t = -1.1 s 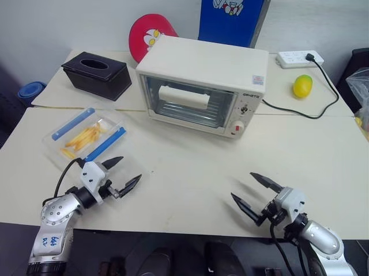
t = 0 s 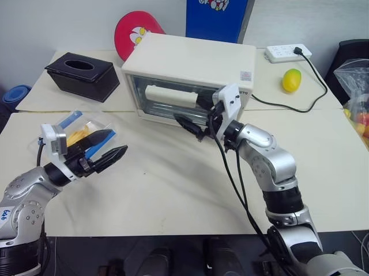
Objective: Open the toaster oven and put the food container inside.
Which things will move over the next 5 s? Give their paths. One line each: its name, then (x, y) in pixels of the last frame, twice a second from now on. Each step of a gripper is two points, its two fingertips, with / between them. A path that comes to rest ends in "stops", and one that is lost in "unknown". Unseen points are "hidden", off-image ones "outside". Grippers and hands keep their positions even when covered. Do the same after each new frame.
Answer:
clear food container with blue clips and fries: (73, 142) (73, 142) (66, 147) (71, 144) (76, 143) (81, 141) (71, 144) (85, 141) (134, 137) (168, 132) (169, 131)
glass toaster oven door with white handle: (172, 103) (168, 113) (165, 123) (170, 132) (172, 142) (177, 146) (169, 147) (169, 147) (171, 147) (167, 148) (167, 148)
left gripper: (112, 130)/(128, 146) (94, 98)/(104, 106) (136, 99)/(140, 103) (98, 130)/(108, 131) (49, 164)/(68, 164) (25, 182)/(28, 185) (52, 153)/(54, 157) (58, 148)/(61, 154) (108, 125)/(110, 128) (136, 119)/(138, 122) (121, 119)/(127, 123)
right gripper: (174, 114)/(191, 97) (173, 142)/(189, 121) (172, 157)/(187, 133) (187, 169)/(199, 143) (192, 166)/(205, 135) (192, 168)/(203, 134) (193, 169)/(205, 136) (195, 168)/(208, 138) (209, 172)/(224, 145) (207, 173)/(223, 148) (199, 169)/(209, 151)

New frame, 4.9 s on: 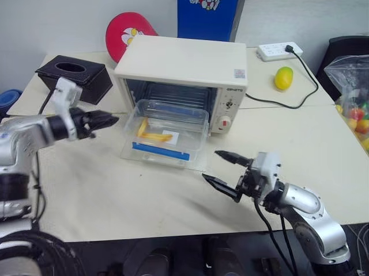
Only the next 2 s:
clear food container with blue clips and fries: (166, 133) (181, 122) (175, 98) stops
glass toaster oven door with white handle: (165, 148) (174, 146) (171, 143) (171, 143) (167, 134)
left gripper: (113, 114)/(119, 118) (155, 139)/(157, 141) (166, 113)/(168, 116) (119, 143)/(124, 160) (114, 138)/(121, 163)
right gripper: (202, 174)/(214, 151) (186, 152)/(187, 150) (195, 113)/(197, 110) (223, 160)/(224, 158) (201, 141)/(202, 139)

